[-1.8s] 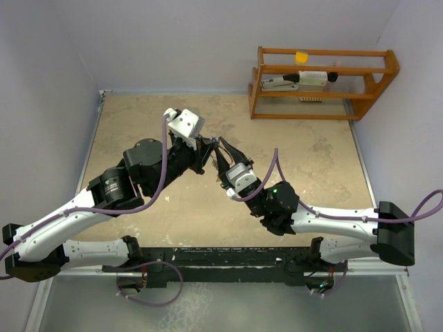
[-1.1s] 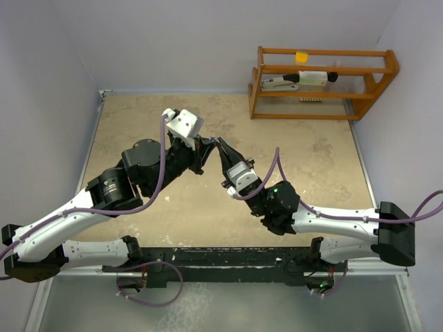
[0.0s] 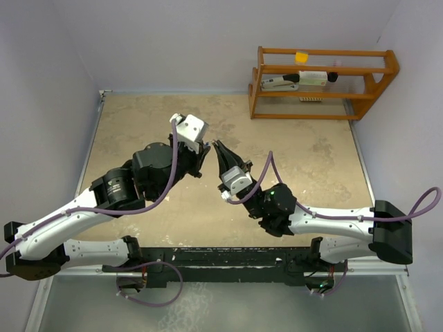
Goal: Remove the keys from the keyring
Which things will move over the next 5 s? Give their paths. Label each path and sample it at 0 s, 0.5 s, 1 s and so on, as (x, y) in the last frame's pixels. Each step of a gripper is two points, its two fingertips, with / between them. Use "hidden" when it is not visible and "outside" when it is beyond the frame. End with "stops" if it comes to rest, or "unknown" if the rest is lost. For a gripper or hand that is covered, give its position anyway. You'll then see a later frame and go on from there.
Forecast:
large metal keyring: (221, 153) (224, 151) (226, 149) (222, 152) (215, 151) (224, 151) (225, 152) (226, 157) (229, 160) hidden hidden
key with blue tag: (208, 145) hidden (208, 142) hidden (209, 135) (215, 137) (218, 138) (219, 139) (221, 142) hidden hidden
robot's left gripper: (207, 145)/(209, 145) (220, 150)/(221, 150) (214, 146)/(216, 147) (201, 141)/(203, 142) (205, 138)/(207, 138) (214, 136)/(216, 137) (218, 138)/(220, 139) (219, 139)/(220, 140) (222, 140)/(223, 141) (224, 139)/(226, 140) (229, 143)/(230, 144)
robot's right gripper: (216, 140)/(216, 140) (221, 138)/(221, 138) (223, 143)/(224, 143) (230, 141)/(230, 141) (222, 149)/(227, 144) (220, 150)/(225, 146) (219, 149)/(223, 145) (223, 144)/(227, 141) (223, 143)/(229, 139) (224, 144)/(232, 139) (227, 146)/(235, 141)

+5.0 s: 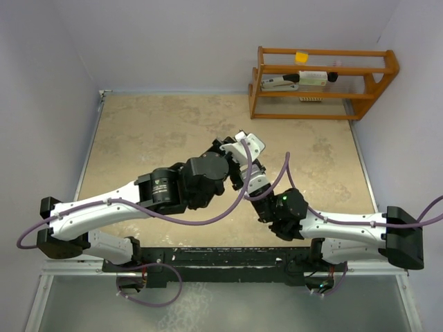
key with yellow tag: hidden (219, 185) (222, 178) hidden hidden hidden hidden (223, 173) (227, 168) (229, 174) (229, 176)
robot's left gripper: (228, 142)/(229, 143) (218, 138)/(220, 139) (215, 140)/(217, 141) (215, 141)/(217, 142) (215, 140)/(217, 141) (216, 140)/(218, 141) (217, 140)/(218, 141) (219, 140)/(221, 141) (219, 140)/(221, 141) (215, 141)/(217, 142) (218, 143)/(220, 144)
robot's right gripper: (227, 145)/(235, 140) (230, 144)/(236, 140) (234, 140)/(239, 137) (223, 145)/(227, 143) (217, 148)/(223, 142) (213, 145)/(220, 139) (218, 140)/(226, 135) (222, 136)/(227, 134) (224, 134)/(224, 134) (226, 140)/(226, 140) (229, 144)/(229, 144)

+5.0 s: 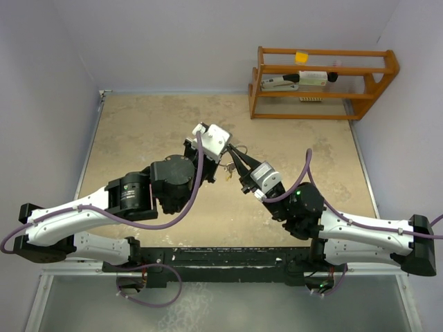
large metal keyring: (234, 156) (236, 158) (241, 158) (239, 160) (240, 162) (242, 163) (245, 163) (246, 161) (244, 160) (253, 151) (256, 141)
key with yellow tag: (229, 176) (233, 178) (240, 179) (238, 180) (239, 181) (240, 184) (240, 182) (244, 182) (248, 173) (249, 164) hidden
robot's left gripper: (218, 143)/(220, 144) (221, 146)/(223, 147) (229, 148)/(230, 149) (225, 147)/(226, 148) (226, 149)/(227, 150) (228, 149)/(229, 151) (234, 147)/(235, 149) (239, 156)/(240, 158) (231, 182)/(232, 184) (193, 141)/(194, 142) (191, 128)/(192, 129)
robot's right gripper: (229, 143)/(229, 143) (230, 144)/(230, 144) (235, 144)/(235, 144) (235, 147)/(235, 147) (237, 149)/(237, 149) (237, 151)/(237, 151) (239, 150)/(239, 150) (239, 151)/(239, 151) (248, 141)/(248, 141) (252, 136)/(252, 136) (256, 126)/(256, 126)

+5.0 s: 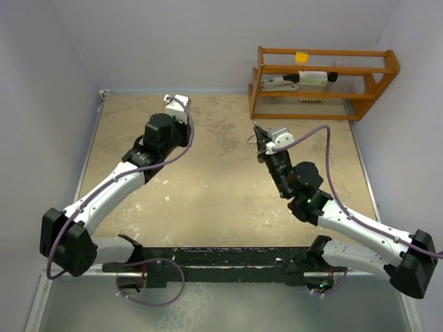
large metal keyring: (256, 141) (248, 150) (247, 152) (244, 152) (246, 154) (247, 155) (246, 154) (245, 152) (242, 147) (233, 138) (231, 137)
key with blue tag: hidden (207, 153) (244, 181) stops
key with yellow tag: hidden (251, 176) (241, 170) (238, 161) (246, 169) (258, 174) (255, 174) hidden (239, 161) (229, 154) (228, 155)
robot's left gripper: (191, 128)/(192, 129) (200, 141)/(204, 142) (199, 148)/(202, 148) (217, 143)/(227, 151) (230, 146)/(240, 158) (235, 152)/(245, 166) (237, 150)/(247, 166) (248, 152)/(250, 154) (242, 147)/(243, 148) (232, 138)/(233, 138) (230, 136)/(231, 137)
robot's right gripper: (256, 126)/(256, 126) (250, 134)/(250, 134) (248, 136)/(248, 136) (246, 139)/(246, 139) (248, 139)/(248, 139) (248, 139)/(248, 139) (248, 139)/(248, 139) (247, 139)/(247, 139) (243, 140)/(253, 136) (242, 150)/(258, 142) (234, 169)/(241, 162)

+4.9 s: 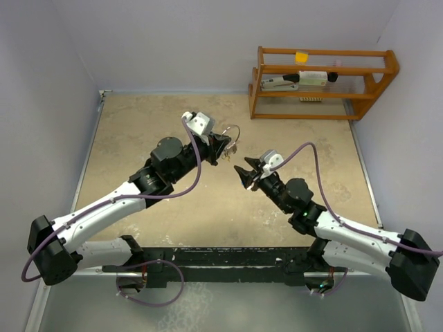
large metal keyring: (230, 137) (232, 136) (233, 137) (232, 137) (228, 137) (245, 148) (230, 150) (230, 151) (230, 152) (232, 154) (234, 155)
key with yellow tag: (228, 155) (229, 156) (230, 156) (232, 155) (241, 156) (252, 166) hidden hidden hidden hidden hidden
robot's left gripper: (230, 137)/(231, 138) (231, 136)/(232, 137) (233, 137)/(234, 138) (231, 136)/(232, 137) (217, 129)/(219, 130) (213, 141)/(221, 145) (214, 142)/(224, 146) (225, 148)/(232, 153) (228, 144)/(237, 153) (229, 142)/(241, 154) (228, 140)/(241, 152)
robot's right gripper: (235, 165)/(244, 158) (227, 169)/(235, 162) (225, 162)/(233, 156) (231, 155)/(231, 155) (241, 152)/(241, 152) (255, 137)/(255, 137) (251, 139)/(251, 139) (247, 138)/(247, 138) stops

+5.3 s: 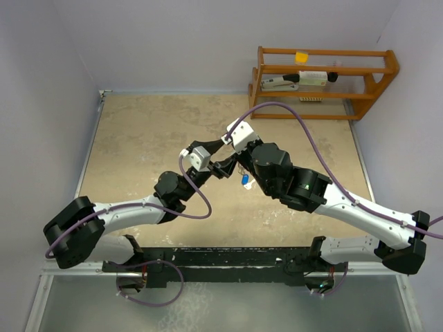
key with yellow tag: (241, 170) (239, 169) (235, 169) stops
robot's left gripper: (229, 139)/(242, 150) (232, 135)/(244, 145) (233, 137)/(245, 146) (233, 137)/(244, 145) (233, 137)/(245, 146) (234, 136)/(246, 145) (236, 136)/(248, 145) (236, 134)/(248, 143) (240, 135)/(247, 141) (240, 138)/(248, 145) (236, 136)/(248, 145)

